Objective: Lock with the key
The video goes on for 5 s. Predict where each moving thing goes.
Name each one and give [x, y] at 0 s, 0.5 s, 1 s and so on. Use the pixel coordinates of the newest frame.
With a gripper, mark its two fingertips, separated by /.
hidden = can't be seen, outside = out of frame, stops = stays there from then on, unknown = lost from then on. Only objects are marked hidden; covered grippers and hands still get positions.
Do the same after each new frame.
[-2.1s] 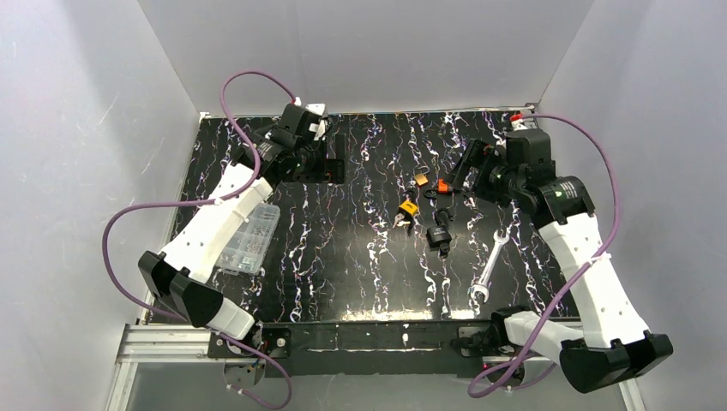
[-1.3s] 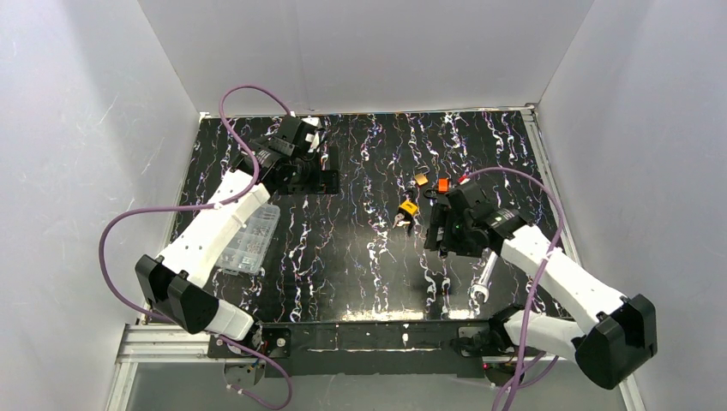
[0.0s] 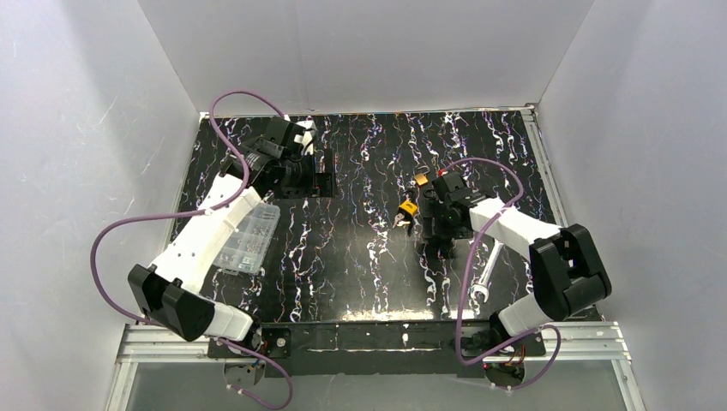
black padlock: [438, 232] [437, 234] [417, 219] [385, 192] [381, 186] [381, 185] [378, 185] [379, 185] [379, 186] [373, 186] [372, 187]
left gripper: [333, 175]/[333, 194] [336, 176]/[337, 196] [347, 175]/[347, 192] [362, 171]/[361, 182] [368, 157]/[368, 183] [368, 156]/[366, 186] [369, 158]/[366, 185] [366, 160]/[363, 182] [362, 167]/[360, 173] [362, 174]/[360, 180] [358, 179]/[356, 185]
right gripper: [425, 238]/[448, 243] [425, 240]/[445, 243] [412, 228]/[424, 232] [386, 202]/[390, 210] [388, 192]/[391, 200] [390, 191]/[394, 200] [390, 191]/[394, 199] [390, 191]/[394, 199] [390, 190]/[395, 198] [387, 188]/[392, 196] [388, 185]/[392, 193]

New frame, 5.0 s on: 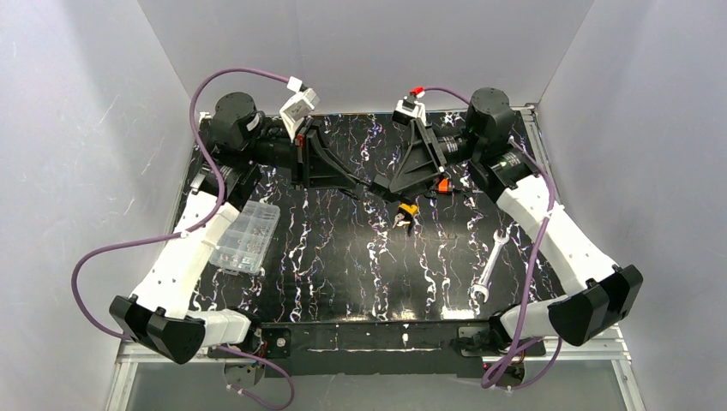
black padlock: [373, 188] [370, 166] [365, 150] [365, 127] [368, 121] [368, 121] [370, 134] [378, 174] [381, 178] [378, 165] [375, 158]
left gripper: [358, 181]/[356, 186] [356, 161]/[355, 167] [353, 137]/[352, 143] [353, 112]/[352, 118] [353, 108]/[352, 114] [353, 108]/[352, 114] [352, 119]/[351, 124] [347, 155]/[346, 160] [351, 171]/[350, 176] [359, 170]/[358, 175] [362, 164]/[360, 169]
right gripper: [389, 186]/[393, 194] [380, 157]/[383, 166] [379, 135]/[382, 143] [385, 127]/[380, 149] [384, 121]/[374, 139] [378, 118]/[369, 136] [370, 126]/[368, 141] [374, 157]/[379, 168] [378, 161]/[384, 171] [376, 147]/[383, 158] [375, 139]/[382, 149]

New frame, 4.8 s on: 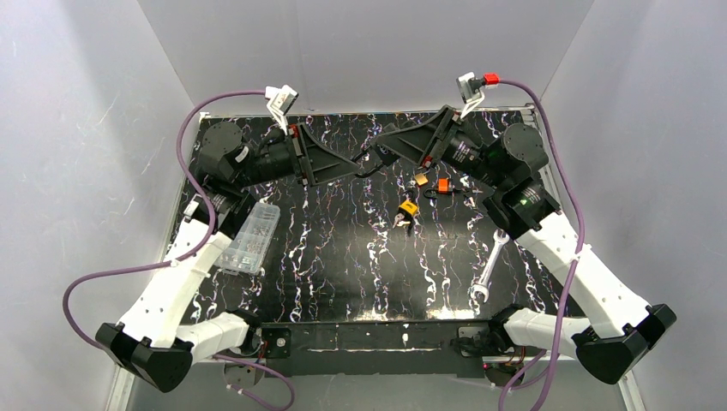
left gripper: [361, 166]/[360, 171] [362, 161]/[361, 166] [361, 157]/[360, 163] [357, 160]/[356, 166] [353, 163]/[352, 169] [354, 160]/[353, 165] [355, 160]/[354, 165] [358, 155]/[357, 161] [360, 153]/[359, 158] [364, 151]/[363, 158] [367, 149]/[366, 155]
right gripper: [376, 140]/[383, 150] [375, 137]/[382, 147] [374, 138]/[380, 149] [376, 149]/[377, 162] [377, 161]/[375, 176] [385, 159]/[382, 173] [387, 158]/[384, 171] [384, 156]/[381, 169] [384, 155]/[381, 168] [385, 153]/[381, 165] [382, 147]/[381, 159]

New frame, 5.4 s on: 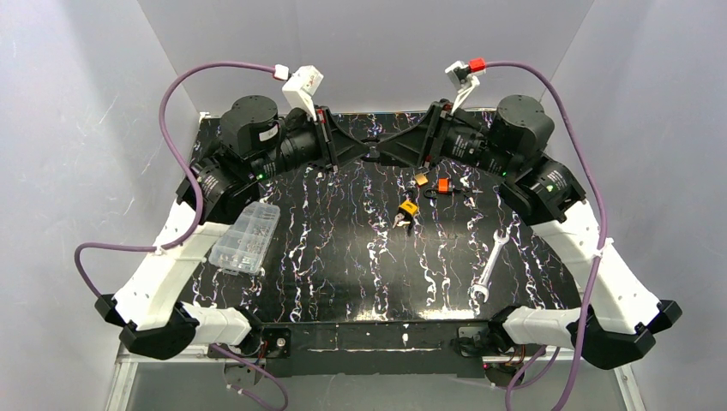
black padlock: [384, 152] [386, 147] [389, 138] [386, 140] [385, 135] [383, 132] [373, 137] [364, 143] [368, 159] [372, 158] [365, 155]
left gripper: [368, 146]/[367, 152] [372, 138]/[371, 144] [378, 129]/[376, 135] [373, 130]/[372, 136] [371, 126]/[370, 132] [370, 123]/[369, 129] [360, 130]/[359, 136] [349, 137]/[348, 144] [357, 154]/[356, 161] [360, 153]/[359, 159] [355, 145]/[354, 150]
right gripper: [379, 143]/[379, 153] [381, 138]/[381, 148] [384, 130]/[384, 140] [380, 132]/[380, 142] [378, 128]/[379, 138] [376, 125]/[378, 135] [367, 131]/[368, 141] [358, 137]/[359, 146] [362, 152]/[364, 161] [369, 150]/[369, 159] [377, 157]/[378, 164]

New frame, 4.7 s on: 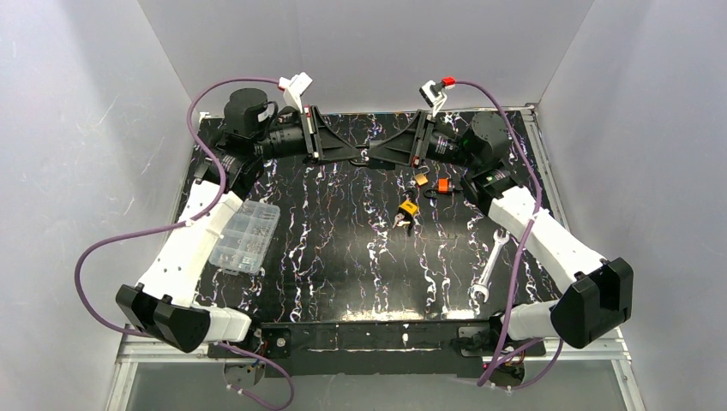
black padlock: [373, 156] [363, 153] [366, 144] [367, 144] [365, 144] [358, 143] [339, 148] [330, 191] [326, 191] [324, 193] [323, 196]
black-headed key: hidden [383, 162] [387, 158] [387, 157] [387, 154] [385, 153] [382, 158] [357, 174] [346, 174] [344, 178] [342, 181]
left gripper: [360, 150]/[359, 156] [353, 142]/[352, 148] [352, 131]/[351, 136] [353, 129]/[352, 135] [350, 130]/[349, 136] [343, 129]/[342, 135] [328, 134]/[326, 139] [324, 179]/[320, 184] [319, 178]/[316, 183] [321, 174]/[310, 185] [324, 170]/[305, 187]
right gripper: [370, 146]/[370, 157] [380, 160]/[381, 165] [387, 157]/[388, 162] [385, 156]/[386, 161] [386, 152]/[387, 158] [385, 152]/[386, 157] [385, 158]/[386, 162] [358, 171]/[361, 176] [346, 169]/[349, 174] [368, 157]/[380, 162] [390, 144]/[411, 151]

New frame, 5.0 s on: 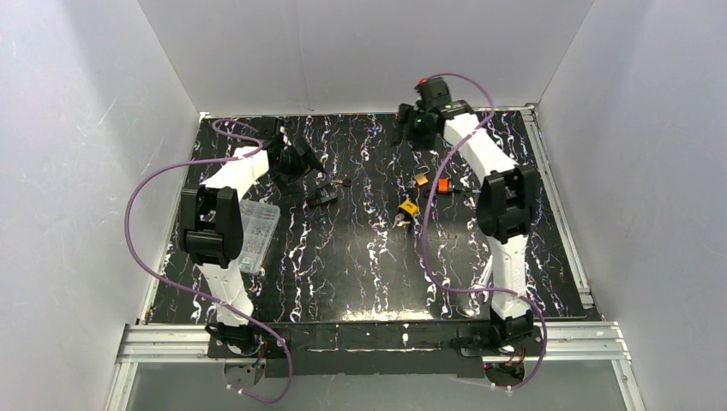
small brass padlock: [421, 179] [421, 179] [418, 180] [414, 184] [398, 179] [389, 189] [392, 184] stops
left gripper: [324, 169]/[304, 187] [337, 170]/[315, 189] [343, 170]/[320, 188] [359, 176]/[338, 187] [373, 182]/[352, 190] [382, 182]/[379, 199] [389, 186]/[385, 203] [385, 186]/[381, 204] [373, 182]/[370, 202] stops
right gripper: [392, 143]/[413, 150] [413, 162]/[431, 166] [410, 173]/[423, 175] [410, 175]/[417, 177] [398, 171]/[403, 173] [390, 181]/[394, 183] [392, 175]/[396, 179] [393, 172]/[404, 178] [400, 162]/[415, 168] [404, 165]/[418, 169] [404, 166]/[418, 169]

